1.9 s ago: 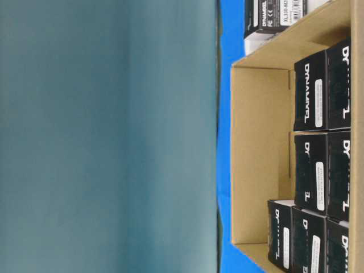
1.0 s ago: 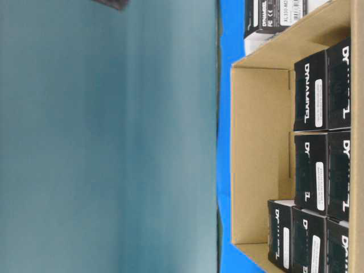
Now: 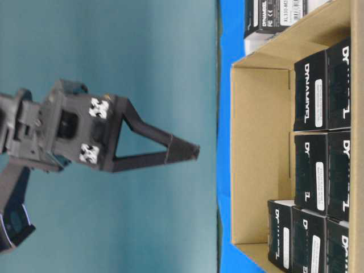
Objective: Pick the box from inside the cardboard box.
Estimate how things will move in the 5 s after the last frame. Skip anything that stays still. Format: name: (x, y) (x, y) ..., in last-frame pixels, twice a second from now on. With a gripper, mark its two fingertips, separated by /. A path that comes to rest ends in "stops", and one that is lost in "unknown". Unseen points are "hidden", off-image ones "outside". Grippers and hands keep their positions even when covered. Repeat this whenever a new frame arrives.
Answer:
small black Dynamixel box: (293, 234) (293, 234) (293, 234) (293, 234) (293, 234) (287, 231) (287, 230) (287, 230) (277, 225) (177, 171) (125, 90)
robot gripper: (198, 152)/(195, 151) (219, 182)/(215, 180) (254, 211)/(245, 202) (277, 240)/(263, 223) (290, 244)/(274, 226) (285, 236)/(272, 219) (301, 237)/(284, 221) (316, 240)/(296, 225) (299, 234)/(284, 223) (179, 175)/(173, 171) (112, 101)/(106, 102)

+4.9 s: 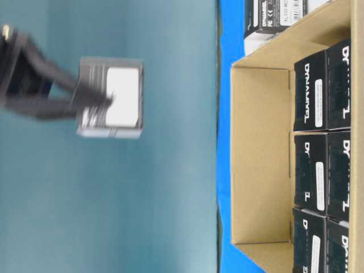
small black Dynamixel box: (111, 97) (169, 65) (227, 34) (286, 2) (292, 2) (299, 2) stops
robot gripper: (112, 101)/(106, 102) outside outside outside outside (295, 2)/(279, 5) (295, 1)/(276, 5) (273, 8)/(256, 13) (236, 8)/(220, 29) (146, 33)/(137, 43) (63, 51)/(60, 52)

